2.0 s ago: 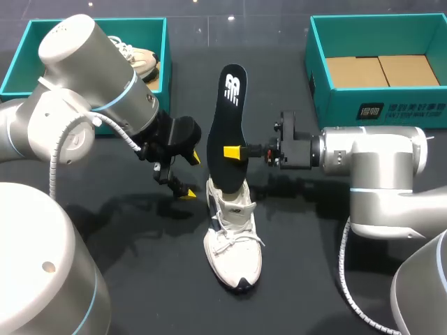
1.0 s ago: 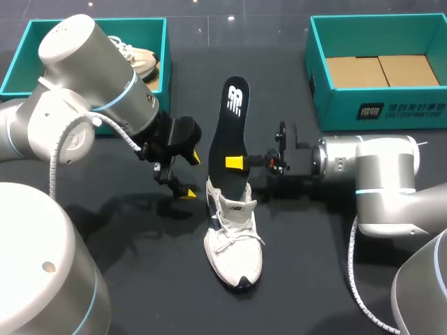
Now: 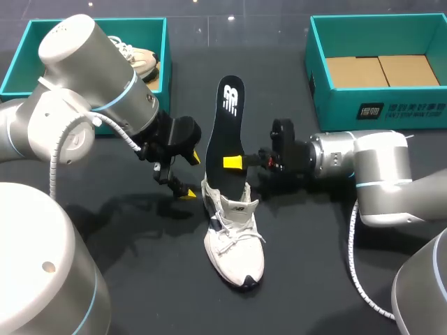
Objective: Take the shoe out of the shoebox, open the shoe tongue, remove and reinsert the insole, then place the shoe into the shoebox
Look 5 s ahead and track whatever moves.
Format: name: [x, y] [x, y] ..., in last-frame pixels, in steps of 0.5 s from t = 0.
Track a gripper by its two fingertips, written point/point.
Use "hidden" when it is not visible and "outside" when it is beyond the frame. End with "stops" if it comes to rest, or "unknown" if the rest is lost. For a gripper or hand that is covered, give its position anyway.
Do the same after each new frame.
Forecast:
black insole: [227, 143] [222, 147] [218, 153] [220, 156] [220, 162] [219, 164] [220, 163] [222, 161] stops
robot's right gripper: [223, 162]/[222, 161] [217, 167]/[217, 166] [215, 175]/[215, 174] [218, 177]/[217, 177] [217, 185]/[217, 184] [217, 186]/[217, 186] [217, 184]/[216, 183] [217, 181]/[216, 180] [216, 174]/[214, 172] [216, 163]/[215, 162] [216, 165]/[215, 165]

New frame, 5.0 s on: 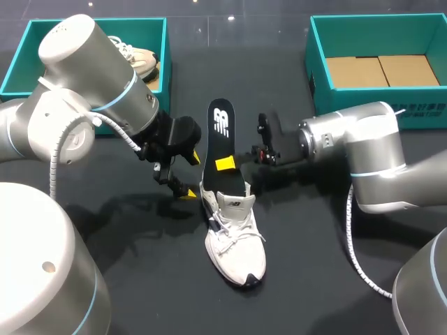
black insole: [223, 164] [226, 173] [226, 180] [227, 180] [229, 179] [230, 181] [231, 190] [231, 192] [231, 195] [232, 200] [232, 205]
robot's right gripper: [216, 165]/[215, 165] [217, 175]/[217, 175] [217, 184]/[216, 184] [215, 183]/[214, 182] [213, 172]/[212, 171] [213, 167]/[213, 167] [214, 181]/[213, 181] [215, 186]/[214, 186] [213, 174]/[213, 173] [216, 166]/[216, 166] [216, 179]/[216, 179]

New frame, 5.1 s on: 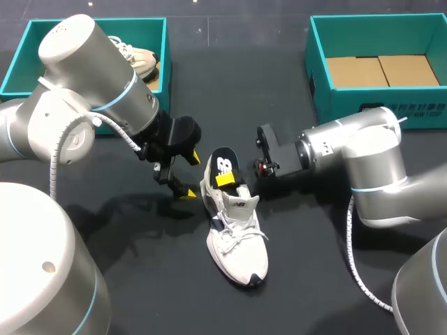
black insole: [233, 206] [234, 208] [235, 209] [236, 212] [237, 217] [236, 216] [237, 219] [238, 217] stops
robot's left gripper: [196, 166]/[192, 196] [196, 166]/[192, 196] [196, 166]/[192, 196] [196, 166]/[192, 196] [196, 166]/[192, 196] [196, 166]/[192, 196] [196, 166]/[192, 196] [196, 166]/[192, 196] [192, 163]/[189, 194] [184, 159]/[181, 190] [171, 156]/[167, 188]
robot's right gripper: [216, 181]/[216, 181] [216, 183]/[216, 183] [214, 169]/[214, 169] [215, 175]/[215, 175] [214, 182]/[214, 182] [213, 170]/[213, 169] [214, 178]/[214, 178] [211, 175]/[212, 175] [211, 170]/[213, 169] [217, 166]/[221, 165] [232, 155]/[238, 155]

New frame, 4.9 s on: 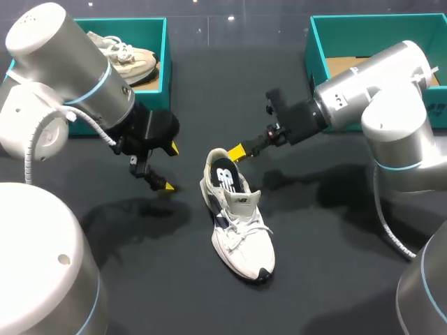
robot's left gripper: [174, 157]/[170, 188] [160, 152]/[153, 183] [142, 143]/[130, 173] [120, 131]/[99, 159] [110, 122]/[86, 150] stops
robot's right gripper: [229, 157]/[234, 157] [242, 149]/[249, 150] [251, 140]/[261, 142] [246, 137]/[247, 137] [236, 141]/[236, 141] [230, 142]/[230, 142] [217, 153]/[217, 153] [217, 156]/[217, 156] [214, 164]/[214, 164] [217, 170]/[217, 170] [220, 173]/[220, 173]

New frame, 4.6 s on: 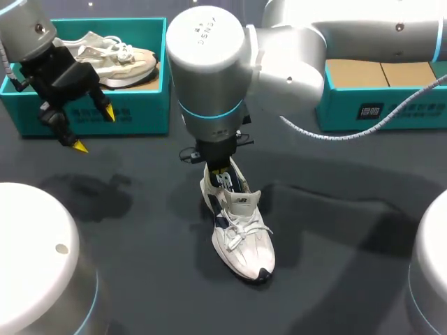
robot's right gripper: [218, 171]/[218, 171] [221, 173]/[221, 173] [228, 178]/[228, 178] [231, 181]/[231, 181] [234, 184]/[234, 184] [229, 187]/[229, 187] [226, 184]/[226, 184] [230, 195]/[230, 195] [228, 183]/[228, 183] [228, 193]/[235, 191] [212, 200]/[246, 189]

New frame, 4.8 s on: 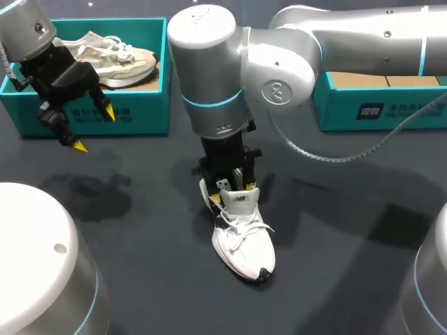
robot's right gripper: [219, 199]/[243, 191] [210, 202]/[247, 190] [215, 209]/[254, 198] [223, 219]/[263, 210] [227, 225]/[268, 219] [231, 214]/[247, 210] [232, 204]/[246, 201] [233, 196]/[246, 192] [227, 189]/[238, 186] [225, 185]/[235, 181] [227, 185]/[237, 181]

